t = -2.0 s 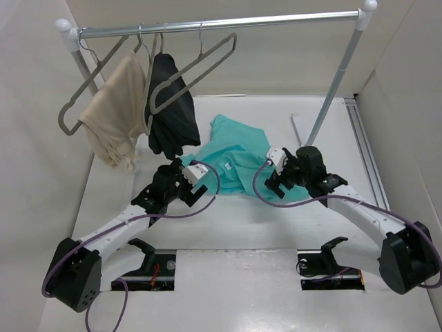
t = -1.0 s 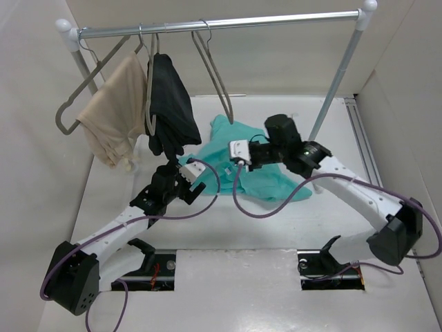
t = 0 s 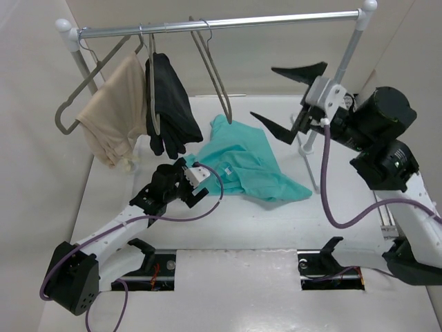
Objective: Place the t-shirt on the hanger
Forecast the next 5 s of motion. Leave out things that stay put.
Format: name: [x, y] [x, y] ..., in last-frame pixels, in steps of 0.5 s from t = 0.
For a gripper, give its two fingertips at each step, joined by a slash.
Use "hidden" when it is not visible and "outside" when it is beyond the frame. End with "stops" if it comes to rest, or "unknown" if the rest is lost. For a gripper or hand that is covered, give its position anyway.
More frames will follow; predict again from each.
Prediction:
grey hanger: [212, 69] [209, 60] [233, 57] [247, 64] [242, 64] [245, 49] [254, 52] [263, 63] [256, 51] [275, 42] [239, 80]
robot's right gripper: [249, 107]/[269, 67] [171, 85]/[194, 56] [208, 88]/[234, 70] [227, 69]/[250, 47] [234, 67]/[252, 43] [244, 76]/[244, 76] [246, 75]/[252, 68] [263, 66]/[278, 45] [273, 77]/[290, 55] [279, 75]/[288, 64] [254, 92]/[259, 79]

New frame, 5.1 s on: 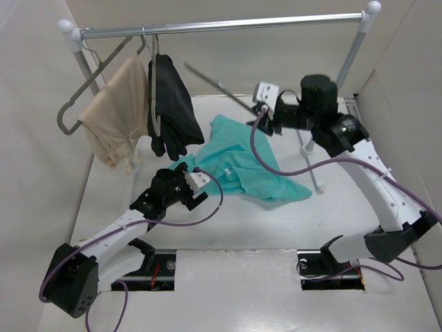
grey hanger: [227, 93] [269, 159] [270, 186] [265, 188] [261, 186] [258, 193] [257, 195] [253, 194] [251, 184] [252, 176] [251, 167]
robot's left gripper: [190, 174]/[203, 194] [214, 164]/[225, 177] [212, 172]/[213, 173] [215, 169]/[216, 170] [215, 168]/[216, 170] [212, 167]/[213, 168] [212, 168]/[213, 169] [220, 165]/[221, 167] [228, 174]/[228, 175] [219, 152]/[224, 173] [218, 160]/[228, 178]
robot's right gripper: [247, 121]/[250, 109] [279, 176]/[283, 167] [281, 204]/[282, 194] [278, 206]/[278, 196] [265, 200]/[266, 191] [268, 208]/[268, 198] [270, 213]/[269, 203] [262, 210]/[261, 199] [261, 199]/[261, 188] [259, 191]/[260, 181] [259, 179]/[262, 169]

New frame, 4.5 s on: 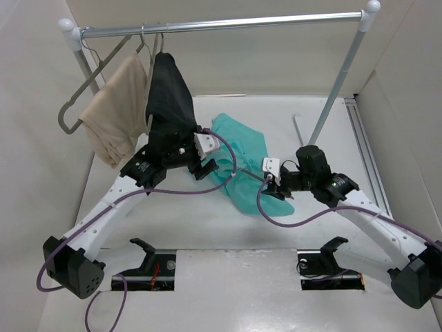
teal t-shirt: [241, 167] [242, 164] [242, 162] [243, 161] [243, 164] [242, 170] [241, 174] [240, 176] [238, 177] [236, 177] [234, 176]
grey hanger: [252, 176] [250, 166] [249, 157] [251, 155] [254, 148] [253, 149] [248, 164] [245, 168] [237, 156] [227, 142] [223, 142]
robot's left gripper: [212, 146]/[220, 166] [219, 163]/[231, 180] [209, 149]/[227, 157] [222, 148]/[224, 148] [227, 164]/[228, 165] [228, 167]/[232, 180] [216, 134]/[226, 163] [223, 159]/[223, 165] [218, 157]/[220, 158] [211, 154]/[213, 155] [211, 149]/[213, 150]
robot's right gripper: [261, 191]/[262, 181] [259, 178]/[262, 168] [256, 175]/[259, 165] [257, 175]/[260, 165] [262, 152]/[267, 142] [261, 154]/[266, 144] [256, 175]/[257, 165] [254, 182]/[254, 171] [263, 155]/[274, 130] [247, 196]/[249, 169] [244, 212]/[245, 188]

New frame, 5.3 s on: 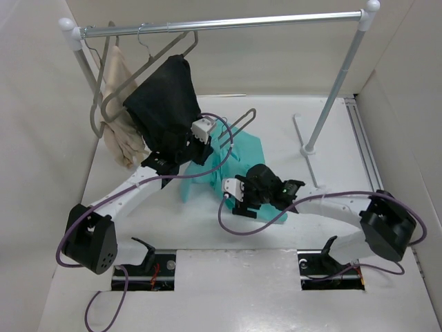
teal t-shirt: [233, 176] [235, 171] [236, 168] [236, 167] [235, 166] [234, 165] [233, 165] [233, 166] [236, 164] [240, 163] [239, 163]
grey hanger: [222, 140] [223, 147] [228, 162] [229, 171] [227, 166] [226, 158] [224, 157] [228, 165] [230, 158] [232, 158] [231, 153]
robot's left gripper: [211, 148]/[213, 149] [206, 154]/[208, 155] [205, 172]/[205, 174] [200, 174]/[200, 177] [200, 171]/[200, 173] [198, 164]/[199, 166] [198, 163]/[198, 165] [207, 171]/[207, 173] [204, 165]/[205, 167] [200, 165]/[201, 167] [200, 162]/[201, 164]
robot's right gripper: [238, 211]/[240, 191] [283, 164]/[283, 164] [293, 153]/[293, 153] [293, 151]/[293, 151] [288, 151]/[288, 151] [287, 147]/[287, 147] [277, 150]/[277, 150] [270, 153]/[270, 153] [278, 147]/[278, 147] [292, 144]/[292, 144] [284, 151]/[284, 151]

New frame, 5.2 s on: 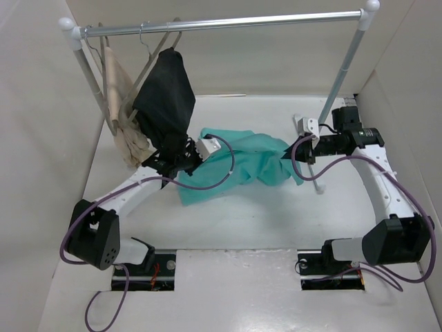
teal t-shirt: [238, 163] [236, 165] [237, 167] [238, 170] [239, 172] [239, 172] [238, 172] [242, 171] [245, 169] stops
grey hanger: [231, 151] [229, 163] [231, 165] [234, 169] [236, 171] [238, 171] [240, 170] [249, 167] [256, 167] [262, 168] [256, 174]
beige garment on hanger: [126, 111] [125, 114] [124, 114] [122, 114] [122, 113] [122, 113] [122, 112] [121, 111] [118, 109] stops
robot's left gripper: [201, 160]/[202, 162] [201, 168]/[202, 170] [204, 172]/[205, 174] [206, 179]/[206, 181] [210, 180]/[210, 182] [210, 178]/[210, 180] [209, 177]/[209, 179] [198, 168]/[200, 173] [192, 163]/[192, 164] [184, 156]/[186, 158] [191, 157]/[198, 176]
robot's right gripper: [280, 156]/[280, 156] [293, 151]/[293, 151] [288, 156]/[288, 156] [293, 150]/[297, 136] [262, 155]/[262, 134] [240, 174]/[239, 170] [239, 171]/[239, 171] [270, 159]/[270, 159] [287, 156]/[287, 156] [281, 163]/[281, 163] [260, 173]/[260, 173]

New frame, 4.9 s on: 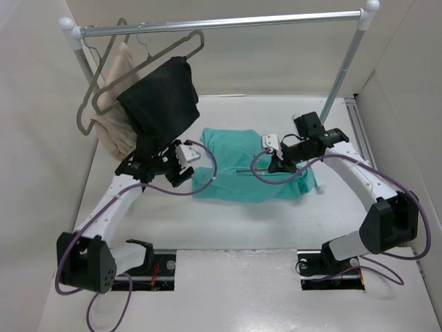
teal t-shirt: [249, 169] [239, 176] [234, 176] [235, 174] stops
grey hanger: [261, 171] [239, 183] [235, 180] [236, 171] [236, 167] stops
black garment on hanger: [159, 102] [166, 107] [168, 102] [169, 105] [168, 105] [166, 106] stops
beige garment on hanger: [116, 107] [115, 115] [116, 110] [116, 114] [117, 115] stops
robot's left gripper: [185, 160]/[191, 176] [223, 149]/[225, 174] [234, 170]/[234, 172] [228, 157]/[229, 158] [225, 156]/[226, 157] [226, 151]/[227, 152] [225, 152]/[226, 153] [226, 152]/[227, 153] [227, 152]/[228, 154] [223, 155]/[224, 156] [227, 159]/[228, 160]
robot's right gripper: [267, 171]/[267, 171] [243, 181]/[243, 181] [239, 178]/[239, 178] [239, 169]/[239, 166] [282, 142]/[305, 126] [289, 133]/[306, 123] [266, 157]/[285, 151] [264, 162]/[279, 161] [272, 158]/[272, 158] [270, 149]/[270, 149] [263, 157]/[265, 154]

